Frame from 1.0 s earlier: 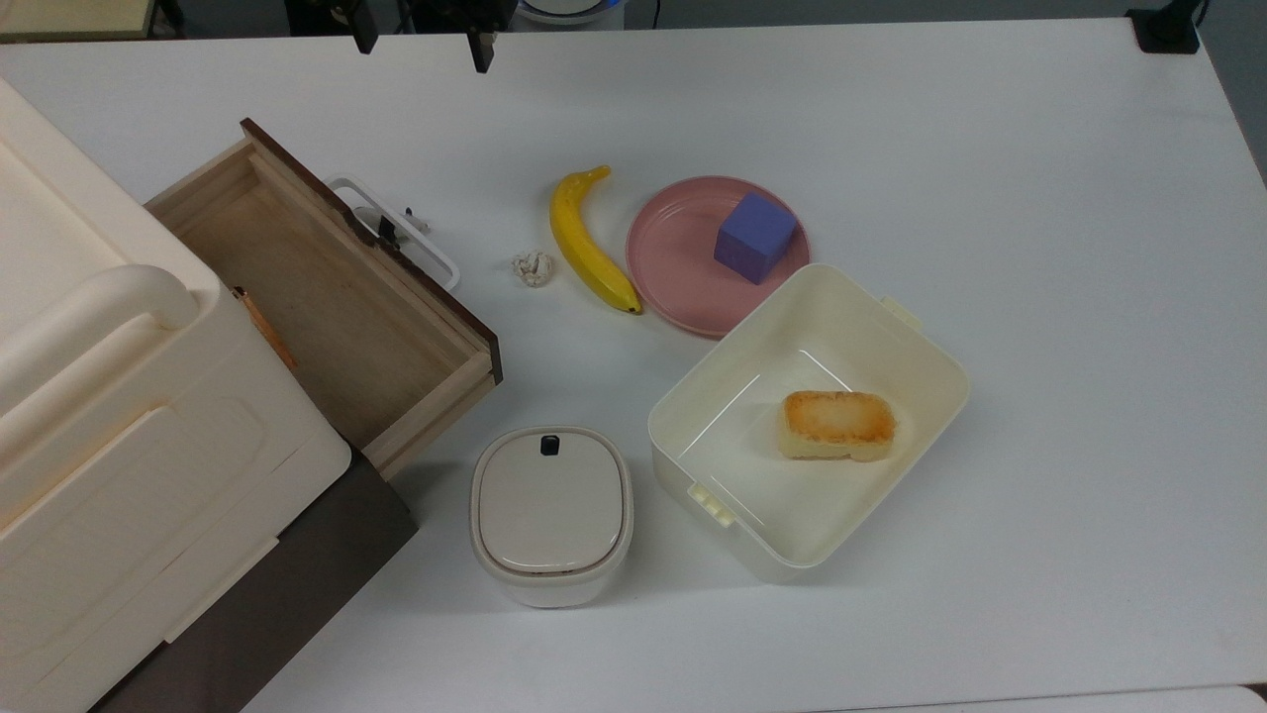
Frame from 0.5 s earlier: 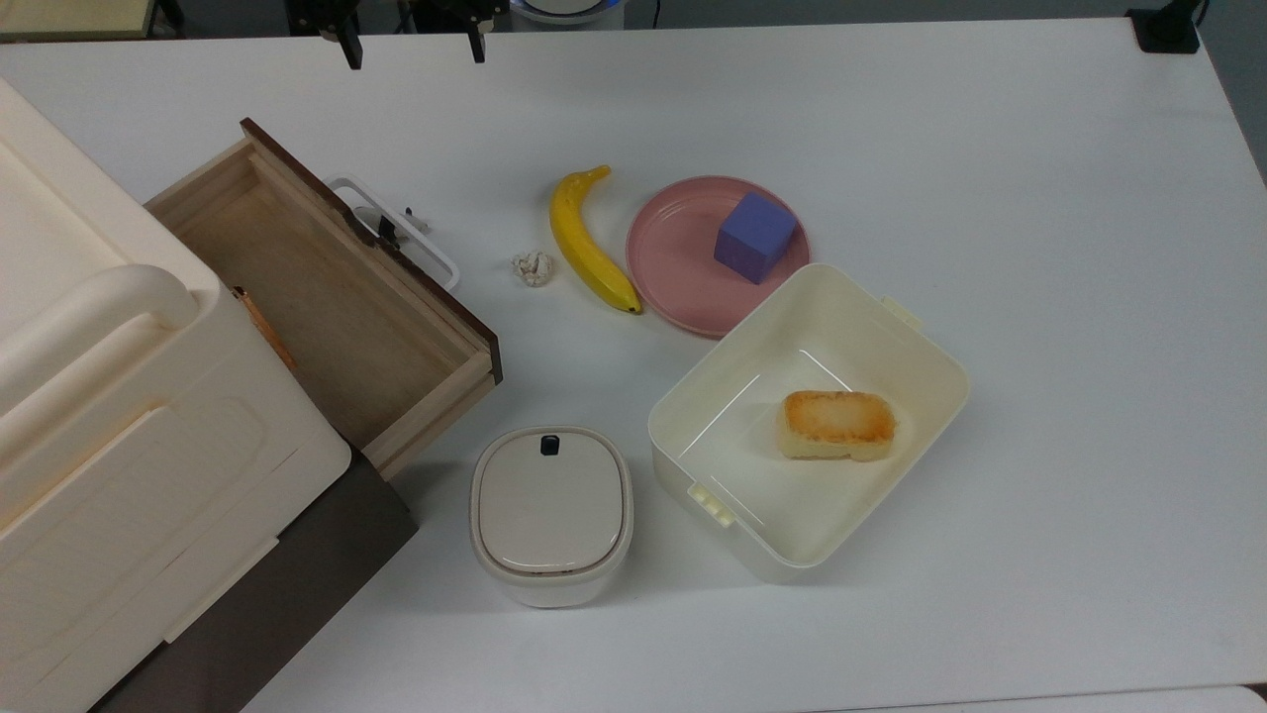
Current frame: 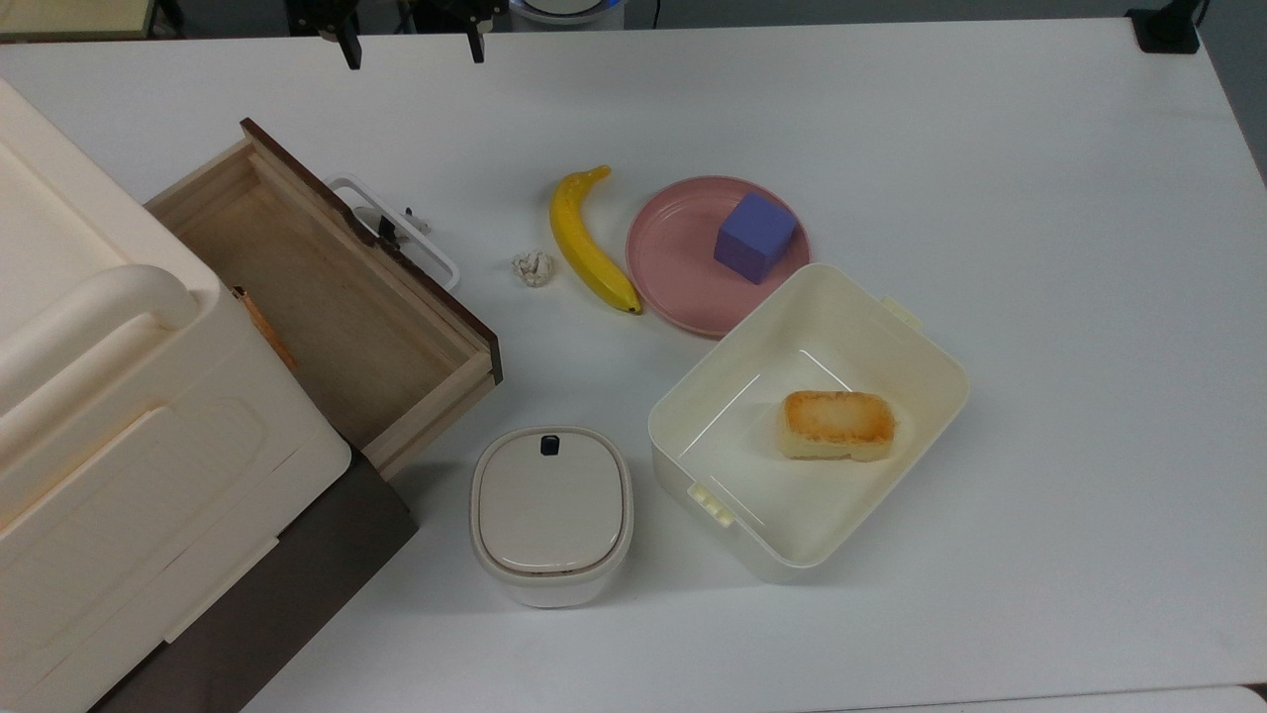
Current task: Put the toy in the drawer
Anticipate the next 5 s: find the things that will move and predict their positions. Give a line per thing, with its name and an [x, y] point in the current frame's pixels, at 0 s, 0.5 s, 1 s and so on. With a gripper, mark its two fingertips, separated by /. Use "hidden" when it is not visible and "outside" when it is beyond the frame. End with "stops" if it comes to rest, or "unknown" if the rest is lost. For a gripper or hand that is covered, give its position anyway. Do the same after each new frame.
gripper: [361, 63]/[472, 55] [359, 62]/[469, 55] [331, 32]/[438, 27] [373, 24]/[466, 36] [357, 24]/[397, 78] [379, 91]/[424, 156] [394, 134]/[440, 196] [404, 214]/[441, 274] [407, 219]/[442, 278] [399, 230]/[424, 273] [409, 244]/[426, 268]

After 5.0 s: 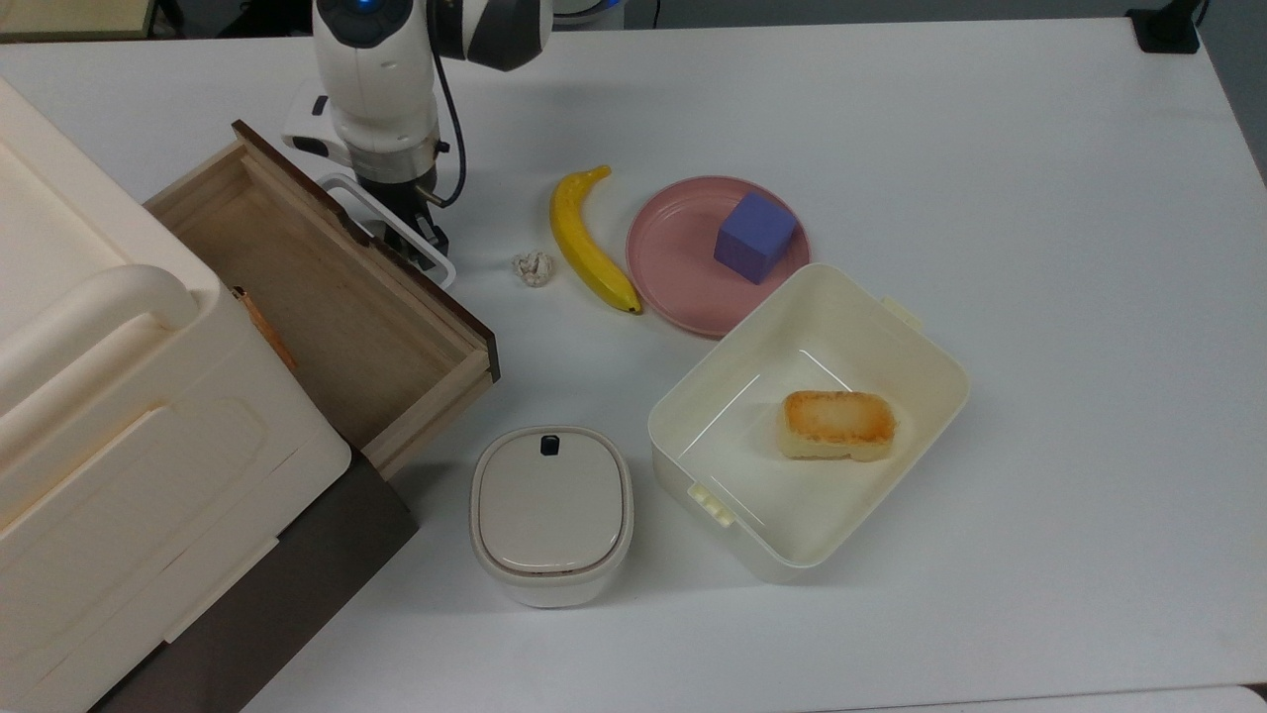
panda toy: [400, 240] [467, 247] [494, 213] [470, 169] [322, 156] [288, 268] [317, 305] stops
gripper: [407, 244]/[423, 268] [470, 255]/[491, 277] [505, 216]/[530, 238] [503, 168]/[528, 187] [347, 165]/[356, 185] [316, 279]/[321, 303] [277, 261]/[287, 312] [265, 200]/[279, 256] [266, 25]/[315, 75] outside outside/[445, 9]

